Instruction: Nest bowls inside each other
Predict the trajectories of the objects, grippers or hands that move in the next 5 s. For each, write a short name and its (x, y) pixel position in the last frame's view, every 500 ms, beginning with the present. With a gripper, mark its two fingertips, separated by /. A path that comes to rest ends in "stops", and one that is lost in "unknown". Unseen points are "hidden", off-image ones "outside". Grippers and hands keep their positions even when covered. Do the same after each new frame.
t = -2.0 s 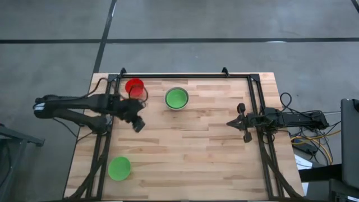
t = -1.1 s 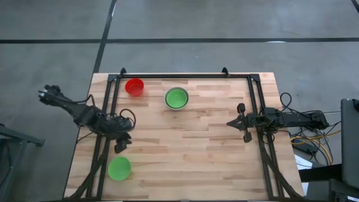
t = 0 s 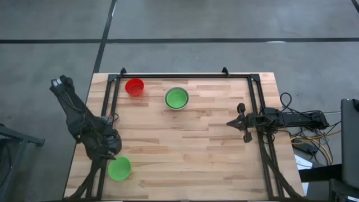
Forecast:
green bowl: (119, 168) (119, 168) (119, 168) (119, 168) (119, 167) (118, 166) (120, 163) (126, 157) (137, 148) (150, 137) (158, 126)
left gripper: (109, 160)/(116, 159) (110, 162)/(116, 158) (112, 163)/(116, 157) (113, 163)/(116, 157) (115, 160)/(116, 157) (115, 158)/(116, 157) (118, 155)/(119, 153) (126, 148)/(129, 147) (137, 139)/(139, 138) (147, 130)/(149, 128) (155, 118)/(157, 117)

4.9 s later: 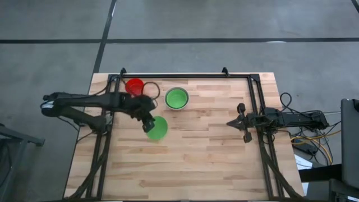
green bowl: (156, 128) (165, 117) (172, 106) (175, 100) (174, 98) (174, 96) (176, 94) (176, 95) (176, 97) stops
left gripper: (153, 121)/(155, 119) (162, 110)/(163, 108) (167, 100)/(168, 98) (168, 95)/(170, 92) (168, 93)/(169, 90) (168, 91)/(169, 89) (169, 90)/(171, 88) (169, 91)/(171, 88) (169, 93)/(171, 90) stops

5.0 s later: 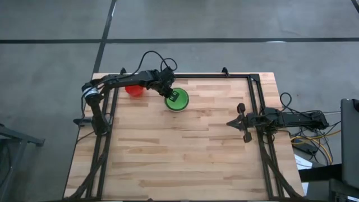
left gripper: (171, 94)/(172, 92) (171, 95)/(172, 92) (170, 95)/(172, 91) (170, 94)/(173, 89) (168, 93)/(173, 88) (163, 92)/(167, 86) (158, 90)/(162, 84) (154, 88)/(158, 83) (147, 89)/(151, 83) (139, 90)/(142, 83) (135, 91)/(137, 84)

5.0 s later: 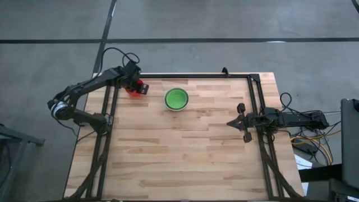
red bowl: (135, 87) (135, 87) (135, 86) (135, 86) (134, 86) (134, 87) (133, 87) (132, 88) (133, 85) (137, 80) (144, 76)
left gripper: (135, 91)/(137, 84) (134, 94)/(136, 87) (132, 96)/(135, 89) (132, 95)/(135, 89) (132, 93)/(135, 87) (132, 95)/(135, 89) (132, 93)/(135, 89) (133, 91)/(135, 88) (135, 87)/(136, 85) (139, 84)/(140, 82) (146, 84)/(148, 81)

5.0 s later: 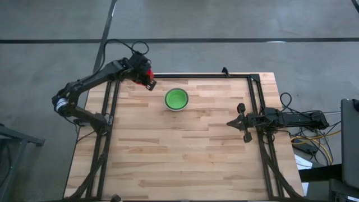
red bowl: (144, 76) (152, 80) (162, 85) (168, 88) (172, 91) (175, 95) (176, 97) stops
left gripper: (146, 84)/(148, 81) (153, 88)/(155, 86) (161, 95)/(163, 93) (167, 98)/(168, 95) (170, 100)/(172, 98) (172, 103)/(174, 101) (174, 104)/(175, 102) (174, 104)/(176, 101) (174, 104)/(176, 101) (175, 106)/(178, 102) (175, 106)/(179, 100)

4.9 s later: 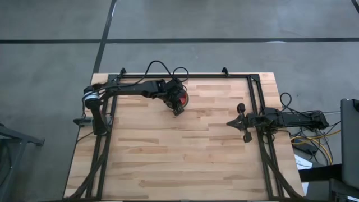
left gripper: (174, 107)/(179, 100) (176, 102)/(181, 96) (178, 98)/(183, 91) (180, 92)/(184, 86) (179, 85)/(178, 80) (166, 86)/(165, 82) (154, 89)/(153, 84) (145, 94)/(144, 89) (141, 99)/(140, 94) (135, 103)/(134, 98) (137, 105)/(136, 101)

